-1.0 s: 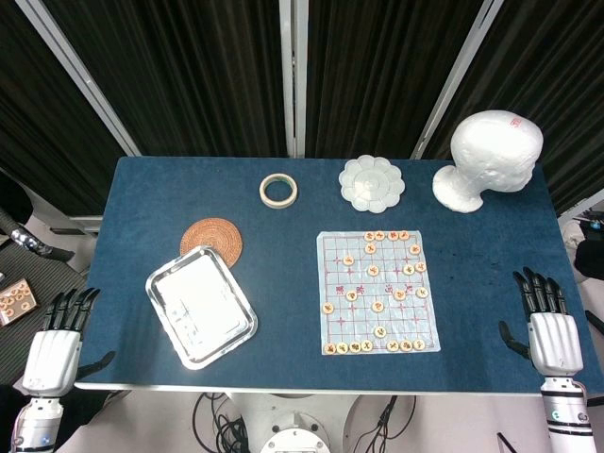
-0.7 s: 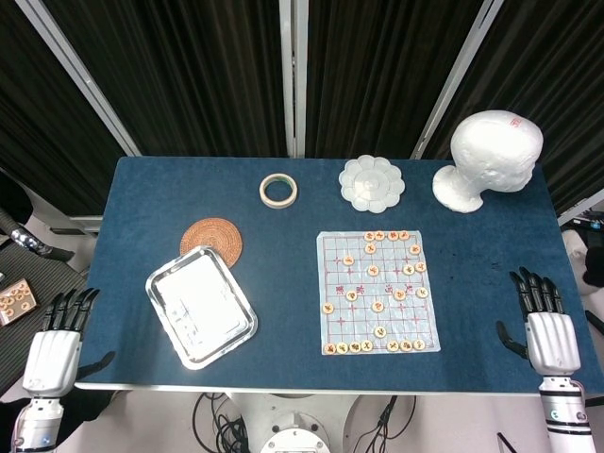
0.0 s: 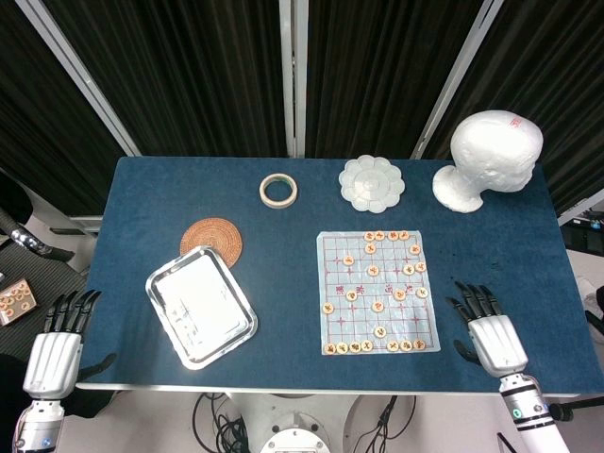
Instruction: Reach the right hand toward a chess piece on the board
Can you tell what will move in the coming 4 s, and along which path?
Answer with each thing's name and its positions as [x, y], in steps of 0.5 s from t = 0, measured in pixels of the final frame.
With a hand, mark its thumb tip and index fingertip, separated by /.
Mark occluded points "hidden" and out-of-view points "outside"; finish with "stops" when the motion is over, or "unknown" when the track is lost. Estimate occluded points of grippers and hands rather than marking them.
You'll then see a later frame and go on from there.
round wooden chess piece: [419, 344] [419, 344] [419, 344] [418, 342] [420, 341] [420, 333] [412, 319] [404, 318] [401, 317]
left robot hand: [115, 355]/[100, 292] [113, 358]/[96, 295] [109, 360]/[92, 297] stops
right robot hand: [455, 342]/[447, 298] [425, 355]/[410, 320] [421, 352]/[412, 327] [419, 349]/[413, 332] [421, 348]/[416, 334] [421, 340]/[417, 327] [414, 326]/[409, 313] [407, 325]/[401, 312] [407, 325]/[400, 311]

